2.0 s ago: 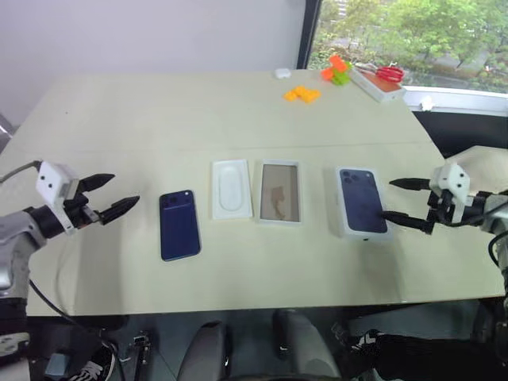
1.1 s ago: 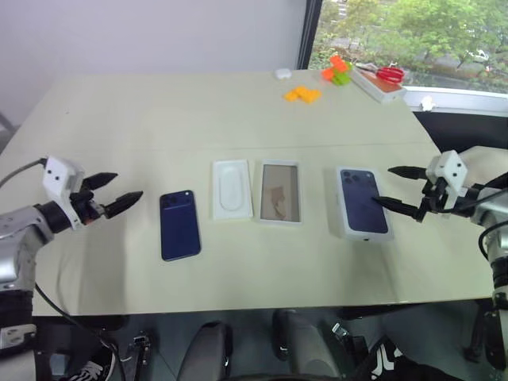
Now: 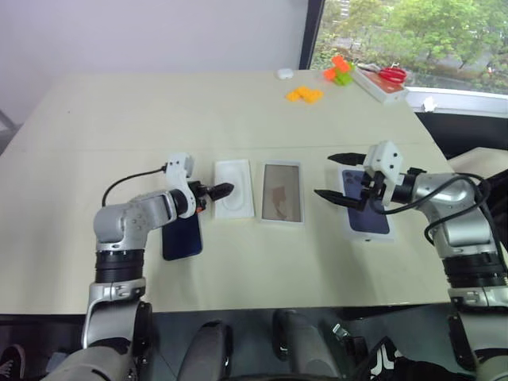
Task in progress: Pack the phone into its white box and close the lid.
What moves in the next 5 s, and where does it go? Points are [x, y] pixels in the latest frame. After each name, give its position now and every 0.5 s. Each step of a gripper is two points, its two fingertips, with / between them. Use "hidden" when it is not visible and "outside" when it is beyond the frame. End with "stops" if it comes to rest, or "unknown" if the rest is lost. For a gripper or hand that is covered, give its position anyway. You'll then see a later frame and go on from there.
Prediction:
white moulded insert tray: [233, 189] [237, 189] [237, 164] [272, 187] [278, 190] [281, 190] [283, 189] [276, 182] [283, 189] stops
left gripper: [234, 187]/[222, 193] [227, 188]/[224, 194] [223, 165]/[221, 168] [260, 185]/[262, 193] [266, 187]/[271, 194] [270, 187]/[275, 193] [273, 187]/[279, 192] [291, 181]/[275, 181] [297, 175]/[281, 176] [279, 178]/[264, 180] [278, 186]/[282, 195]
right gripper: [327, 158]/[314, 190] [329, 155]/[314, 188] [342, 168]/[331, 202] [341, 166]/[329, 200] [338, 165]/[326, 199] [340, 164]/[327, 198] [340, 167]/[327, 202] [341, 167]/[327, 202] [340, 166]/[327, 200] [340, 164]/[326, 199] [344, 156]/[328, 189]

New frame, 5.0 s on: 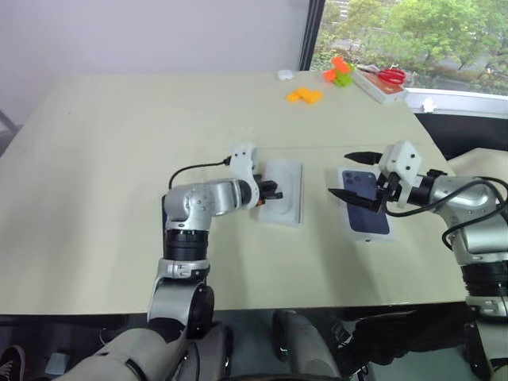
left gripper: [278, 186]/[282, 195] [281, 192]/[282, 200] [288, 193]/[284, 200] [285, 192]/[281, 199] [287, 190]/[283, 198] [288, 192]/[284, 199] [240, 158]/[228, 161] [174, 183]/[164, 186] [157, 210]/[148, 212] [165, 213]/[156, 217] [172, 213]/[161, 217]
right gripper: [344, 156]/[328, 189] [346, 155]/[329, 188] [348, 153]/[331, 187] [348, 148]/[331, 182] [348, 140]/[330, 174] [350, 141]/[331, 174] [335, 138]/[317, 174] [271, 153]/[265, 172] [215, 192]/[219, 198] [203, 212]/[209, 215] [199, 217]/[204, 221]

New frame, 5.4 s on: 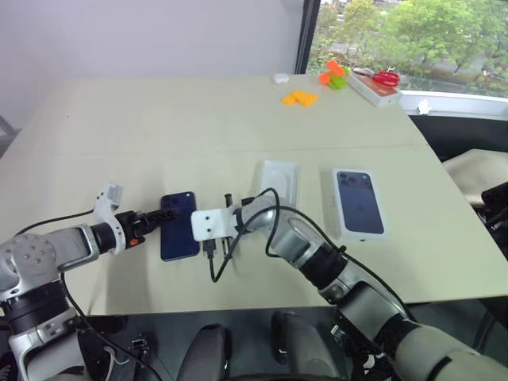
dark blue phone: [180, 225] [176, 222] [177, 216] [179, 215] [222, 192] [265, 185] [279, 189] [283, 190] stops
left gripper: [178, 213]/[166, 218] [178, 216]/[170, 221] [180, 217]/[176, 221] [181, 217]/[176, 221] [224, 195]/[220, 199] [267, 187]/[263, 191] [280, 190]/[276, 194] [287, 188]/[281, 193] [300, 181]/[282, 188] [292, 177]/[272, 184] [266, 165]/[251, 173]
right gripper: [196, 222]/[200, 225] [192, 220]/[196, 223] [195, 215]/[198, 219] [208, 190]/[207, 196] [280, 179]/[272, 201] [327, 174]/[315, 206] [333, 171]/[319, 204] [331, 170]/[316, 204] [328, 171]/[314, 204] [323, 170]/[309, 203] [314, 158]/[298, 189]

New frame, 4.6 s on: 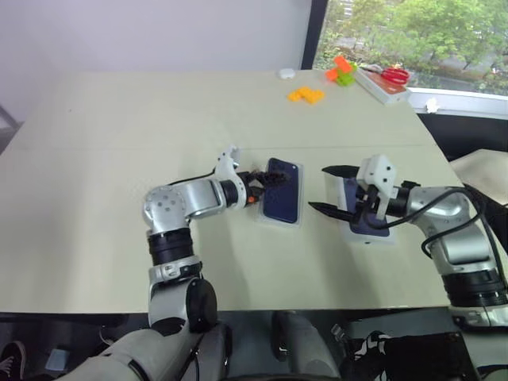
left gripper: [289, 176]/[269, 183] [260, 163]/[247, 170] [269, 177]/[261, 182] [247, 167]/[261, 172] [232, 171]/[246, 186] [219, 172]/[233, 187] [213, 165]/[229, 177] [207, 153]/[223, 163] [223, 156]/[233, 164] [249, 163]/[250, 169] [269, 171]/[264, 174]
right gripper: [321, 170]/[308, 202] [313, 156]/[296, 186] [296, 181]/[290, 188] [316, 170]/[299, 190] [343, 165]/[317, 189] [377, 174]/[350, 191] [392, 185]/[362, 196] [388, 189]/[357, 199] [383, 190]/[360, 198] [384, 196]/[375, 202] [381, 202]/[383, 207]

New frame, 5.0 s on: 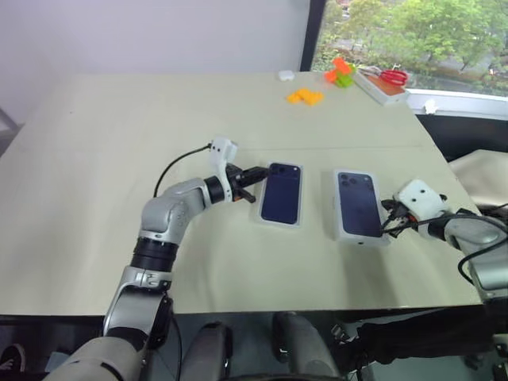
white box lid with blue phone picture: [360, 206] [345, 203] [330, 201] [323, 195] [318, 190] [303, 190] [288, 191] [282, 192] [280, 192] [288, 192] [302, 198]
left gripper: [269, 171]/[264, 174] [258, 181]/[253, 184] [247, 191]/[242, 194] [255, 196]/[250, 199] [257, 197]/[252, 200] [254, 194]/[249, 197] [251, 192]/[246, 195] [241, 188]/[236, 192] [238, 181]/[234, 184] stops
right gripper: [381, 202]/[383, 207] [367, 199]/[369, 203] [352, 195]/[355, 199] [344, 186]/[347, 190] [337, 176]/[339, 179] [313, 167]/[315, 170] [289, 158]/[291, 161] [304, 161]/[300, 162] [314, 193]/[297, 191] [311, 190]/[304, 187] [314, 188]/[309, 193]

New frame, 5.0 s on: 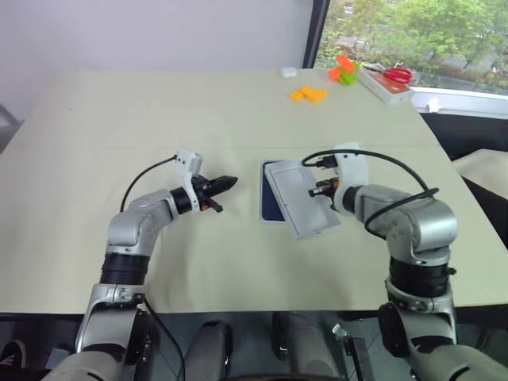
white box lid with blue phone picture: [302, 198] [359, 201] [359, 202] [359, 203] [360, 203] [360, 203] [336, 178] [272, 119] [256, 107] [248, 142] [242, 169]
left gripper: [238, 179]/[234, 182] [239, 179]/[235, 182] [239, 177]/[235, 181] [238, 176]/[234, 179] [244, 176]/[240, 179] [244, 181]/[240, 184] [237, 177]/[234, 180] [221, 167]/[218, 170] [209, 161]/[205, 164] [210, 162]/[206, 165] [212, 166]/[208, 170]
right gripper: [314, 188]/[309, 193] [372, 189]/[367, 194] [361, 197]/[350, 196] [341, 207]/[327, 208] [333, 206]/[321, 202] [333, 204]/[327, 202] [313, 176]/[308, 173] [271, 107]/[265, 102] [256, 94]/[251, 89] [247, 129]/[242, 125] [241, 156]/[236, 152]

